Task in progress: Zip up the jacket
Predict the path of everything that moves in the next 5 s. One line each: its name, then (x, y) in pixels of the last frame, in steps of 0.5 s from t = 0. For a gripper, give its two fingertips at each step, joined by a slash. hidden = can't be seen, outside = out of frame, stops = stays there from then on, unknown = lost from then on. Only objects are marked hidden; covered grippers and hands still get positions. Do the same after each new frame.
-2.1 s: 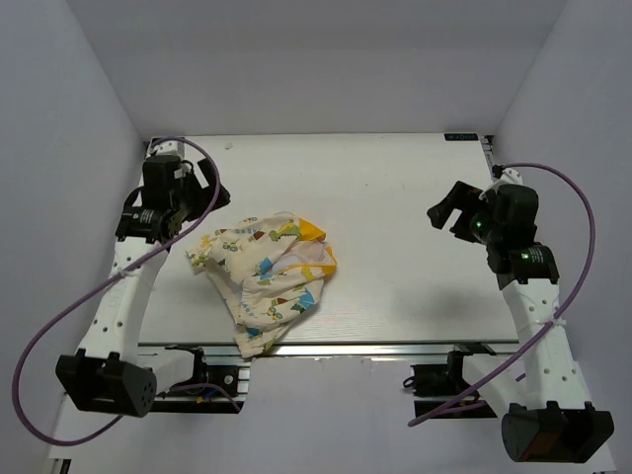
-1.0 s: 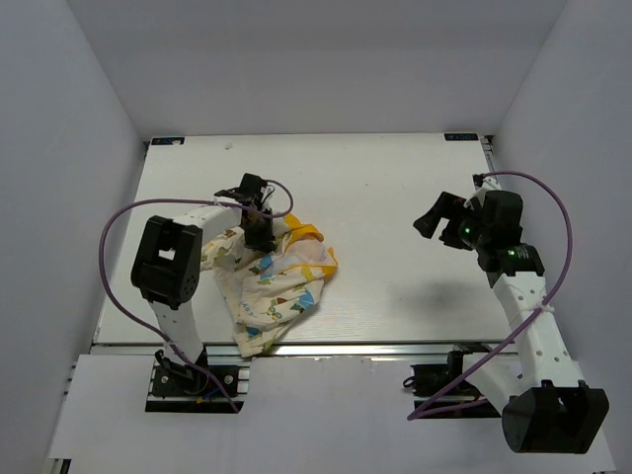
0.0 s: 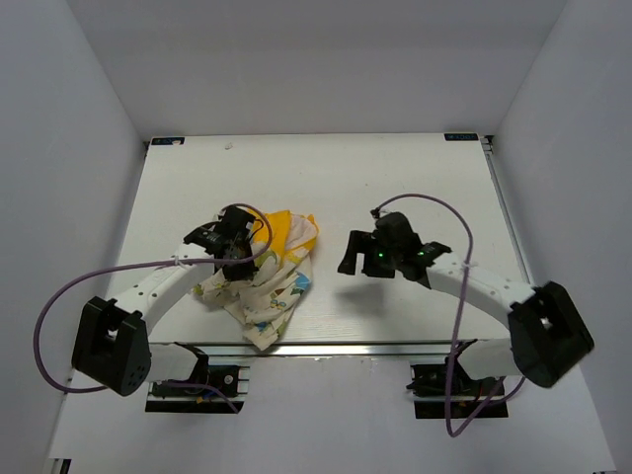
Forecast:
cream patterned jacket with yellow hood: (261, 276) (257, 277) (257, 277) (280, 248) (307, 214) (316, 246) (319, 253) (319, 253) (320, 250) (325, 238) (325, 241)
robot's left gripper: (250, 276)/(250, 276) (230, 252)/(263, 244) (235, 222)/(266, 216) (257, 213)/(257, 213) (265, 154)/(265, 154) (282, 183)/(282, 183) (252, 224)/(279, 213) (248, 292)/(276, 282) (275, 300)/(277, 299) (274, 292)/(276, 292) (276, 298)/(278, 298)
robot's right gripper: (339, 269)/(364, 271) (312, 230)/(337, 240) (300, 240)/(322, 248) (311, 234)/(311, 234) (349, 169)/(349, 169) (340, 179)/(340, 179) (315, 221)/(343, 215) (365, 286)/(395, 285) (392, 295)/(393, 295) (437, 207)/(437, 207) (358, 213)/(388, 212)

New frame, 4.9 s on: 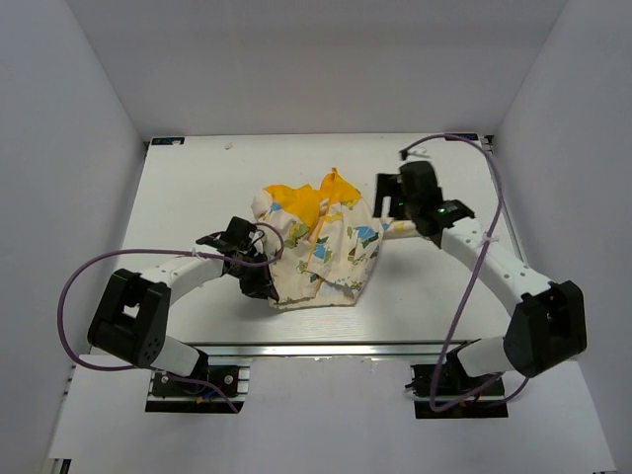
cream patterned jacket with yellow hood: (325, 240) (327, 244) (330, 248) (337, 260) (337, 261) (338, 261) (337, 234) stops
robot's left gripper: (276, 298)/(278, 297) (276, 300)/(278, 299) (274, 302)/(275, 301) (260, 310)/(275, 305) (257, 282)/(285, 274) (292, 298)/(317, 292) (302, 266)/(329, 261) (287, 256)/(316, 255) (293, 265)/(323, 265) (301, 273)/(326, 276) (304, 273)/(326, 276)
robot's right gripper: (376, 205)/(407, 205) (316, 265)/(336, 264) (346, 273)/(346, 273) (376, 320)/(387, 319) (360, 310)/(388, 304) (349, 317)/(376, 312) (368, 268)/(394, 269) (361, 264)/(388, 258) (361, 282)/(379, 280) (368, 285)/(369, 285) (364, 281)/(365, 281)

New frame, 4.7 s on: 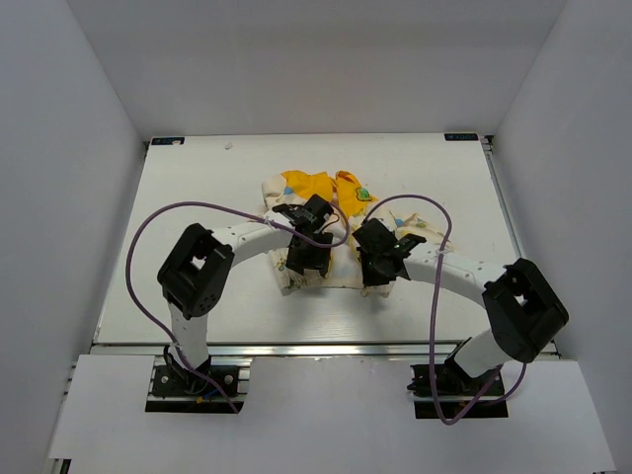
cream patterned jacket with yellow hood: (337, 230) (337, 231) (337, 231) (337, 231) (338, 231) (338, 231) (338, 231) (337, 234) (337, 237) (342, 243) (343, 245)
robot's left gripper: (304, 273)/(324, 275) (305, 274)/(327, 277) (307, 274)/(332, 276) (317, 272)/(322, 272) (317, 268)/(319, 268) (315, 263)/(319, 263) (305, 274)/(309, 274) (315, 270)/(315, 270) (330, 249)/(330, 249) (335, 241)/(335, 241) (340, 247)/(340, 247)
robot's right gripper: (367, 283)/(368, 283) (363, 281)/(364, 281) (362, 286)/(363, 286) (360, 287)/(361, 287) (364, 285)/(365, 285) (365, 283)/(366, 283) (365, 283)/(366, 283) (362, 276)/(363, 276) (345, 261)/(345, 261) (341, 250)/(342, 249) (347, 244)/(348, 244)

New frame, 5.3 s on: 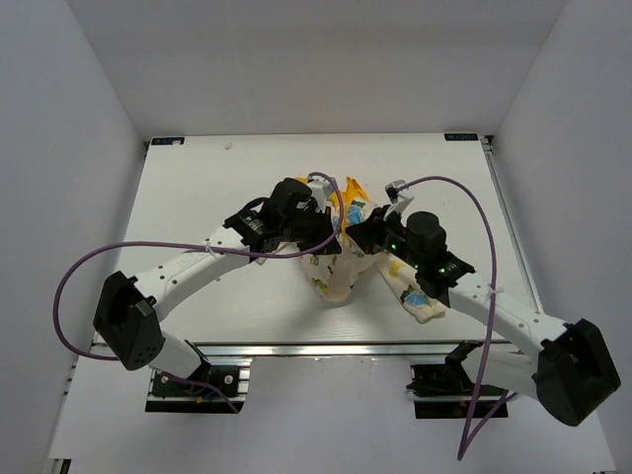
robot's left gripper: (340, 249)/(340, 249) (336, 226)/(336, 226) (343, 216)/(343, 216) (327, 197)/(327, 197) (331, 200)/(331, 200) stops
robot's right gripper: (346, 228)/(347, 228) (363, 241)/(363, 240) (356, 237)/(356, 236) (354, 203)/(354, 202) (347, 201)/(348, 201) (347, 198)/(347, 197) stops

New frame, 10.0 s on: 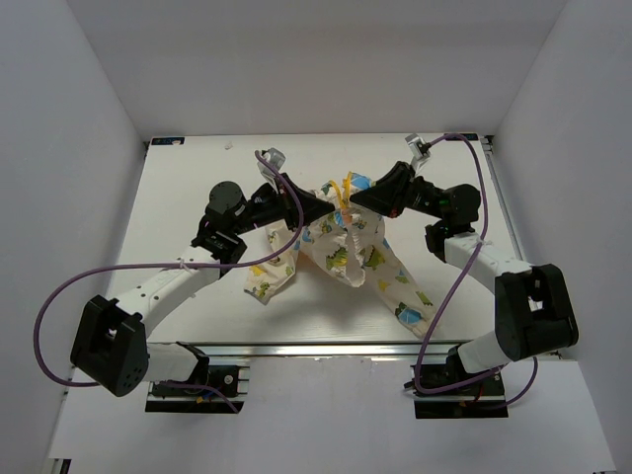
cream patterned jacket with yellow hood: (343, 246) (345, 247) (344, 249) (344, 249) (343, 250) (343, 250) (342, 254) (342, 258) stops
robot's left gripper: (334, 206)/(334, 206) (334, 206)/(334, 206) (334, 205)/(334, 205) (334, 206)/(334, 206) (335, 207)/(335, 207) (335, 212)/(335, 212) (336, 218)/(336, 218) (337, 230)/(337, 230) (337, 261)/(337, 261) (336, 265)/(336, 265) (333, 271)/(333, 271)
robot's right gripper: (350, 195)/(350, 194) (352, 198)/(352, 198) (348, 203)/(348, 202) (347, 201)/(347, 200) (347, 200)/(347, 199) (348, 199)/(348, 199) (347, 198)/(347, 198) (346, 208)/(346, 208) (352, 238)/(369, 234) (353, 257)/(382, 241) (349, 284)/(372, 262)

